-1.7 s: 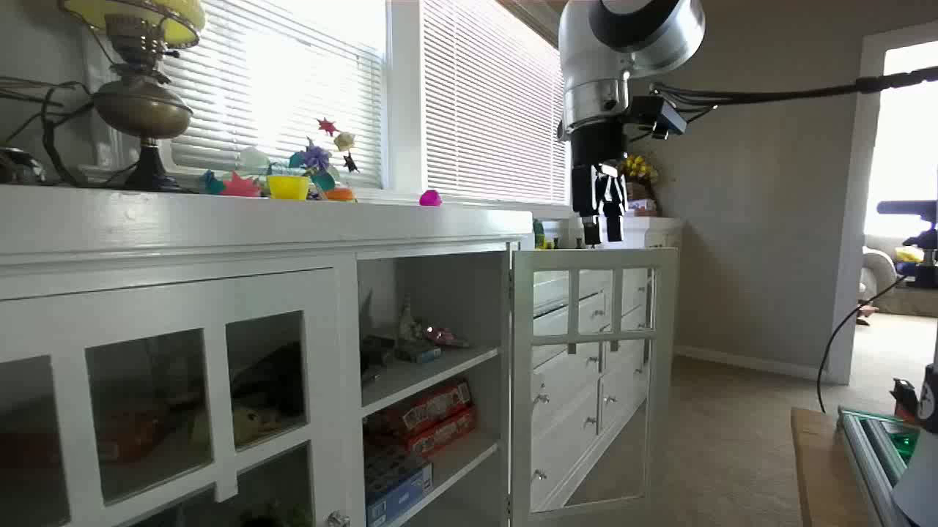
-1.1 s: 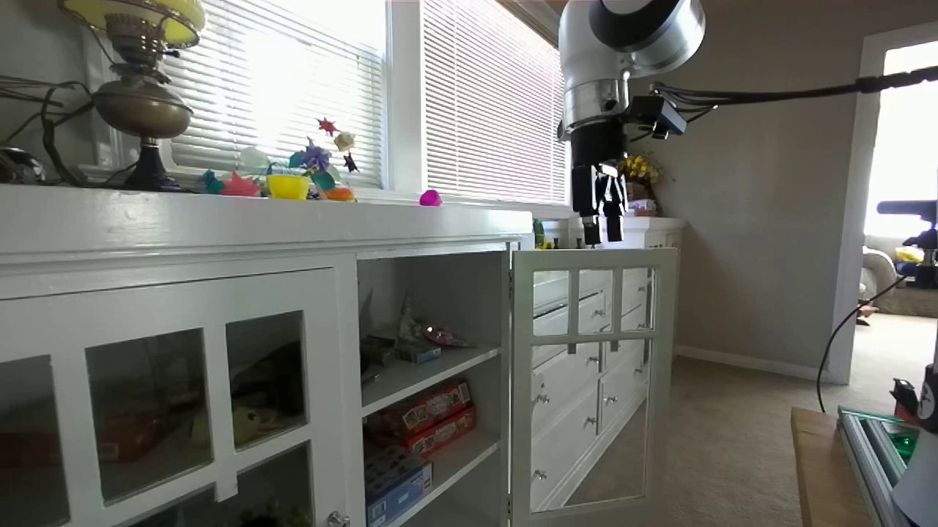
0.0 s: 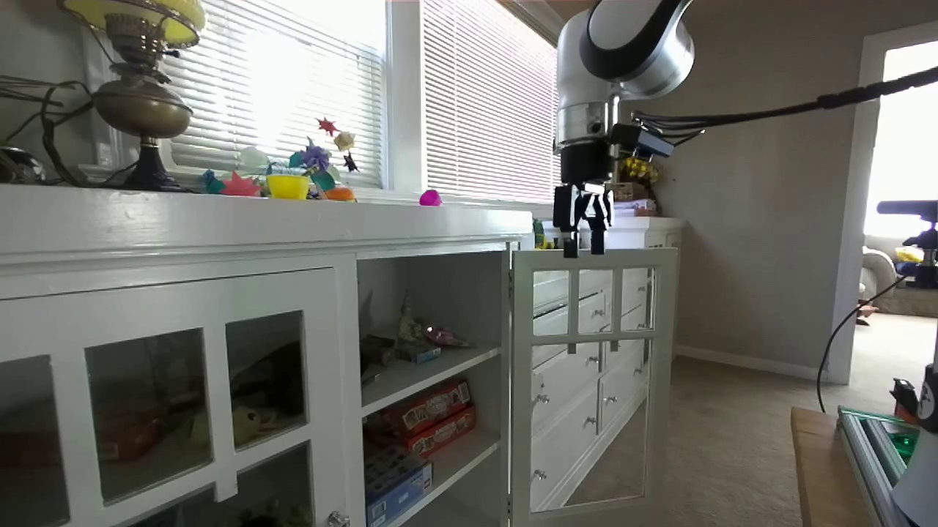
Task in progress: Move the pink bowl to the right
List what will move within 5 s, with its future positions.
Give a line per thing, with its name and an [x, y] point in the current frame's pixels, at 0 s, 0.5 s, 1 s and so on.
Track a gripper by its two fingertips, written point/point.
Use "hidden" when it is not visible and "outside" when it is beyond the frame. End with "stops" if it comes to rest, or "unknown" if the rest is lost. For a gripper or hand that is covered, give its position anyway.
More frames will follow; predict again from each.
gripper: [597, 254]/[572, 258] [582, 258]/[556, 263] [570, 202]/[546, 209] [536, 174]/[510, 179] [533, 174]/[507, 179] [533, 179]/[506, 184] [527, 177]/[500, 179] [507, 180]/[480, 183] [484, 177]/[458, 180] [466, 175]/[440, 180] [461, 176]/[435, 183]

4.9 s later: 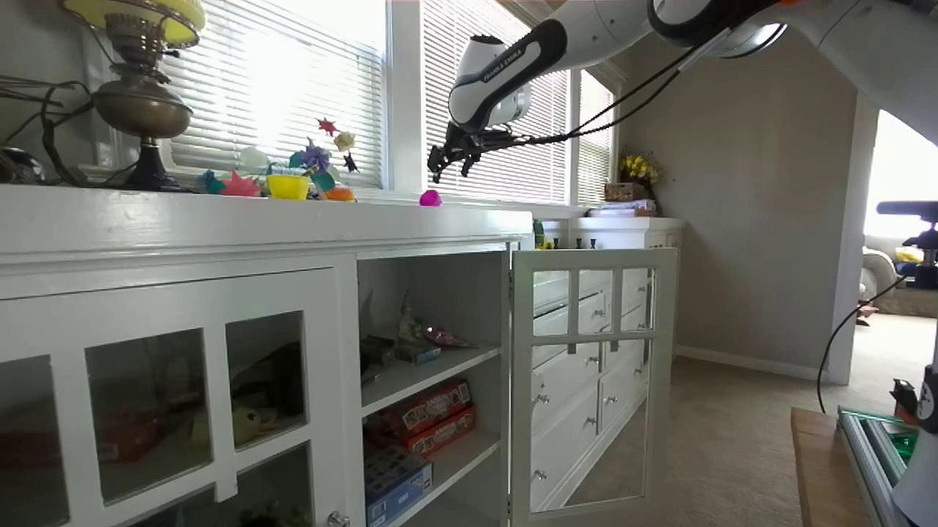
gripper: [463, 174]/[436, 181] [456, 182]/[430, 190] [447, 186]/[432, 191] [440, 188]/[440, 188] [445, 186]/[440, 189] [470, 173]/[450, 181] [485, 178]/[457, 183] [478, 183]/[450, 185] [477, 190]/[448, 191] stops

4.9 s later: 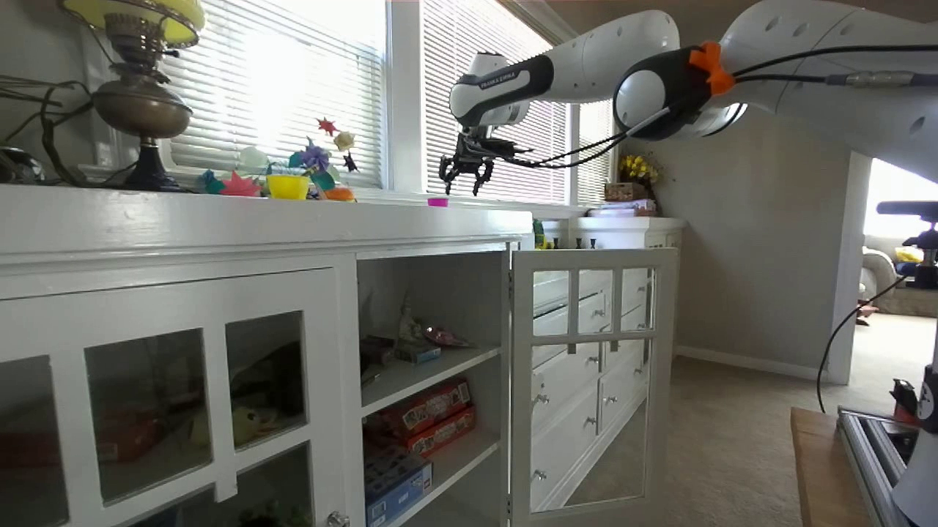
gripper: [474, 193]/[449, 193] [474, 195]/[449, 195] [472, 196]/[449, 196] [471, 195]/[447, 195] [472, 194]/[449, 193] [465, 194]/[442, 192] [461, 196]/[439, 194] [461, 199]/[440, 196] [452, 202]/[445, 201] [448, 201]/[447, 201] [446, 185]/[444, 185]

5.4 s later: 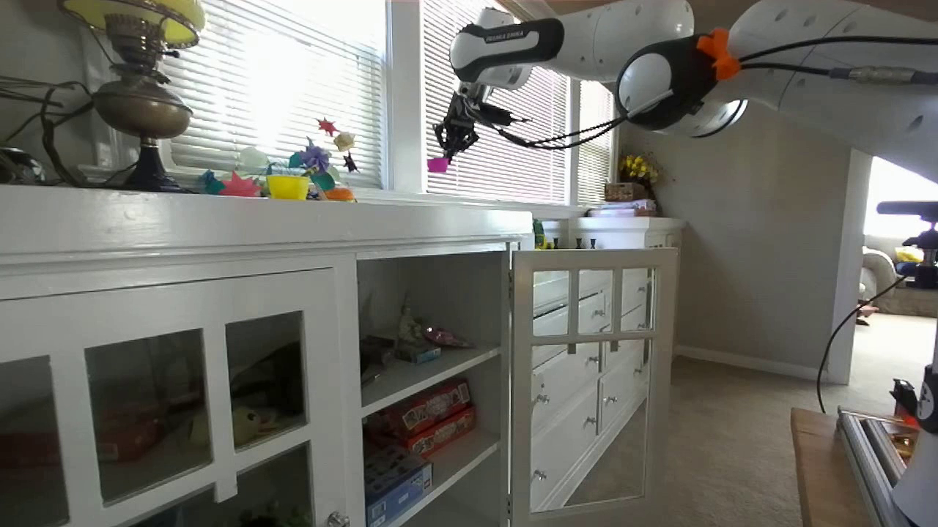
pink bowl: [437, 165] [434, 141] [431, 126] [436, 116] [441, 105] [442, 99] [439, 97] [434, 96] [434, 96] [427, 95] [425, 95]
gripper: [448, 162]/[446, 162] [444, 139]/[442, 138] [441, 126]/[439, 126] [446, 117]/[444, 116] [451, 106]/[448, 106] [453, 100]/[451, 99] [453, 102]/[451, 101] [444, 100]/[442, 99] [443, 99]/[441, 98] [436, 97]/[434, 96] [432, 97]/[430, 96]

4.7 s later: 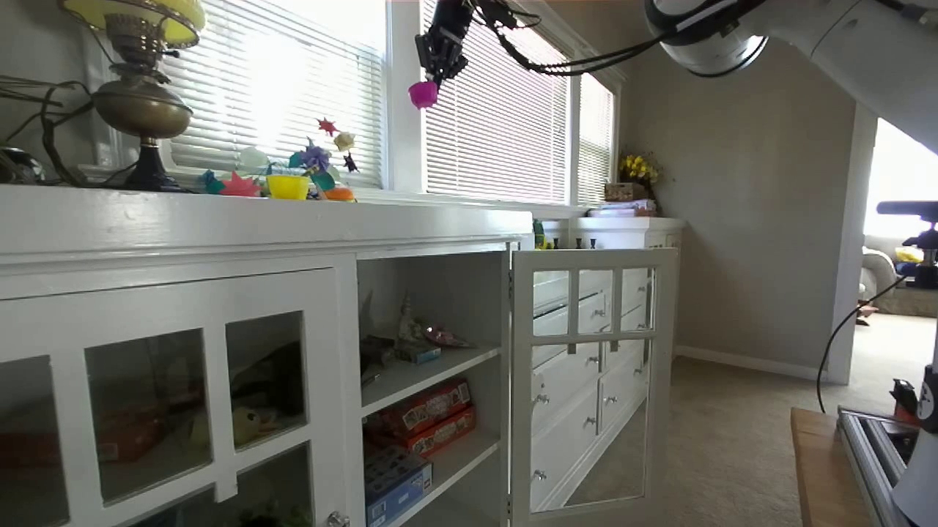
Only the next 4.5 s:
pink bowl: [424, 94] [425, 96] [436, 111] [458, 143] [481, 174] [488, 187] [492, 196] stops
gripper: [433, 96]/[431, 96] [434, 98]/[432, 97] [444, 105]/[442, 104] [474, 141]/[472, 140] [492, 174]/[490, 173] [505, 186]/[503, 185] [504, 192]/[502, 192] [504, 200]/[499, 200] [503, 178]/[483, 176] [491, 132]/[462, 119]

